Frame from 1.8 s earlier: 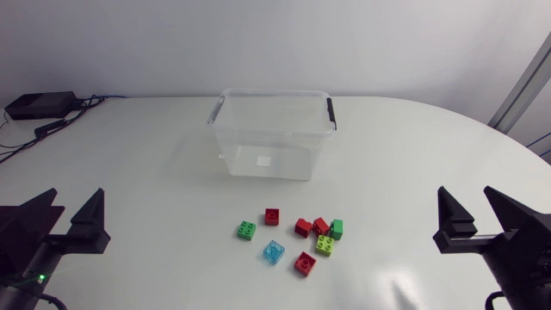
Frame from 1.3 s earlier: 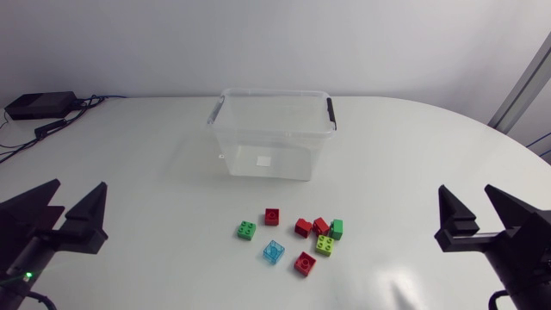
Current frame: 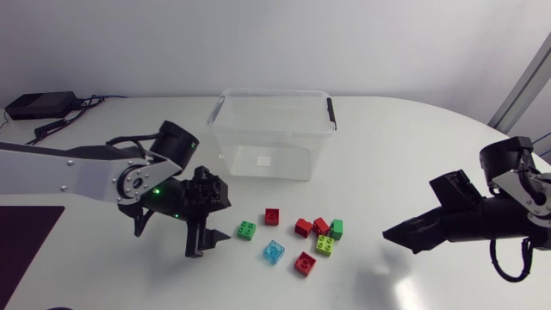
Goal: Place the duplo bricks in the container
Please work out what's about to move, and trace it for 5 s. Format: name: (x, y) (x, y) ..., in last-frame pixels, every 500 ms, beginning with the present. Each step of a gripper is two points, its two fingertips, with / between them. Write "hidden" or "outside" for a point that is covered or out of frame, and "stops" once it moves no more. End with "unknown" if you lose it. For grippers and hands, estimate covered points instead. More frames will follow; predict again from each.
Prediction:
green duplo brick: (246, 230) (246, 230) (241, 235) (240, 147) (242, 101) (242, 124) (242, 147) hidden hidden hidden (242, 152)
green duplo brick: (337, 229) (337, 229) (337, 229) (342, 220) (332, 201) (308, 180) (285, 158) (280, 154) stops
red duplo brick: (272, 217) (272, 217) (272, 217) (272, 217) (272, 217) (272, 217) (272, 217) (272, 217) (270, 196) (264, 142) (261, 98)
robot's left gripper: (229, 211)/(228, 246) (250, 219)/(243, 248) (243, 246)/(238, 258) (242, 143)/(240, 158) (250, 106)/(255, 117) (234, 71)/(255, 103) (255, 184)/(258, 224) (273, 200)/(271, 234) (272, 216)/(269, 234) (264, 217)/(261, 229) (256, 88)/(261, 101)
robot's right gripper: (381, 237)/(407, 227) (352, 241)/(369, 217) (335, 240)/(347, 215) (335, 238)/(339, 227) (334, 183)/(340, 173) (311, 115)/(319, 107) (295, 120)/(314, 102) (335, 198)/(358, 170) (326, 237)/(347, 210) (313, 233)/(332, 211) (323, 229)/(330, 221)

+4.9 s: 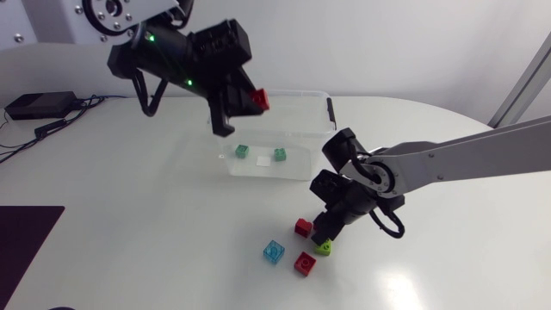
red duplo brick: (259, 100) (264, 116) (265, 148) stops
red duplo brick: hidden (325, 165) (311, 127) (300, 158) (303, 160) (304, 160) (304, 160) (304, 160) (304, 160) (304, 160) hidden
red duplo brick: (303, 227) (303, 227) (303, 227) (303, 227) (303, 227) (303, 227) (303, 227) (303, 203) (302, 162) (302, 121) hidden
translucent blue duplo brick: (274, 251) (274, 251) (274, 251) (274, 251) (274, 251) (274, 256) (261, 221) (256, 188) (260, 176) (264, 163) hidden
robot's left gripper: (258, 104)/(261, 118) (260, 110)/(268, 125) (239, 59)/(264, 90) (251, 180)/(252, 225) (268, 239)/(256, 279) (273, 249)/(262, 275) (257, 239)/(251, 253) (250, 103)/(253, 117) (257, 107)/(267, 125) (234, 62)/(256, 99) (262, 188)/(261, 237)
robot's right gripper: (320, 232)/(328, 222) (328, 164)/(335, 158) (309, 105)/(317, 100) (303, 115)/(329, 100) (337, 187)/(366, 163) (324, 220)/(349, 194) (304, 238)/(323, 212) (301, 238)/(308, 228) (321, 187)/(328, 180) (315, 116)/(322, 111) (301, 117)/(323, 104)

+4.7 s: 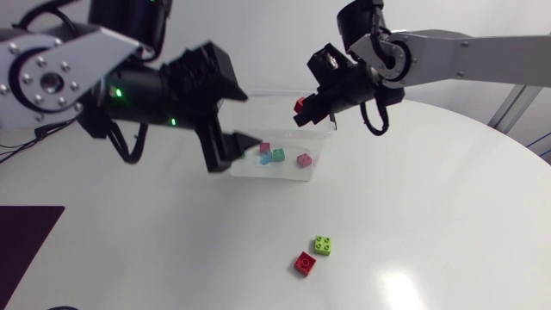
red duplo brick: (301, 105) hidden hidden hidden hidden hidden (263, 170) stops
red duplo brick: (305, 263) (305, 263) (305, 263) (305, 263) (304, 266) (286, 216) (262, 117) (259, 92) (257, 118) (255, 153) (255, 153)
lime green duplo brick: (322, 245) (322, 245) (322, 245) hidden hidden hidden (322, 245) (329, 225) (333, 159) (312, 127) (288, 160)
robot's left gripper: (247, 107)/(261, 152) (276, 211)/(270, 259) (299, 239)/(289, 283) (307, 251)/(296, 291) (303, 264)/(296, 287) (292, 224)/(289, 240) (248, 115)/(252, 130) (258, 96)/(265, 106) (239, 86)/(260, 108) (192, 85)/(221, 108) (128, 28)/(175, 55)
robot's right gripper: (303, 114)/(311, 110) (319, 111)/(347, 96) (356, 180)/(385, 162) (363, 192)/(393, 172) (368, 211)/(397, 190) (340, 247)/(358, 218) (316, 260)/(328, 229) (325, 246)/(330, 235) (331, 163)/(339, 152) (308, 107)/(318, 100) (295, 102)/(323, 82)

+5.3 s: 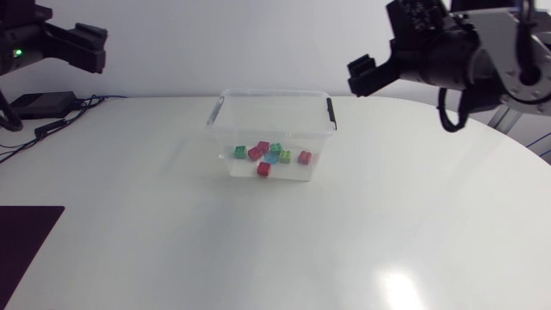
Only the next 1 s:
robot's left gripper: (57, 20)/(116, 44) outside/(51, 72) outside/(55, 129)
robot's right gripper: (348, 69)/(391, 46) (433, 89)/(491, 75) (487, 137)/outside

